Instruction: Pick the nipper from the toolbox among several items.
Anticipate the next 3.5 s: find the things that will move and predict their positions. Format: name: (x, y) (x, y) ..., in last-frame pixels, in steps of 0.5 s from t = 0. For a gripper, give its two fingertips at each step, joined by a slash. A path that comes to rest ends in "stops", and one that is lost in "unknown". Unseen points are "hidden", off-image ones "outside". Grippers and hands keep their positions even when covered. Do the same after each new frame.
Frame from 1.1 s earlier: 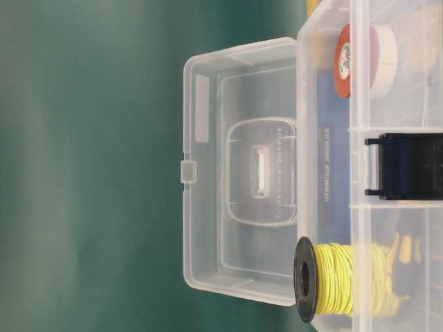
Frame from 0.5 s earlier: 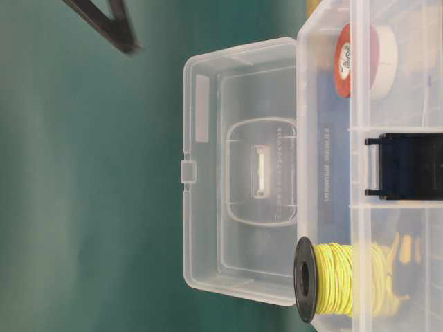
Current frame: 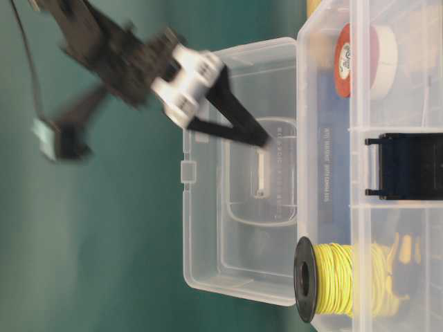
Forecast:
blue-handled nipper pliers: hidden hidden hidden (242, 174) (347, 176) hidden hidden hidden
black robot gripper: (265, 145)/(270, 141) (380, 182)/(388, 180) (392, 175)/(397, 174) (266, 164)/(271, 162) (326, 165)/(332, 158) outside outside (314, 99)/(345, 73)

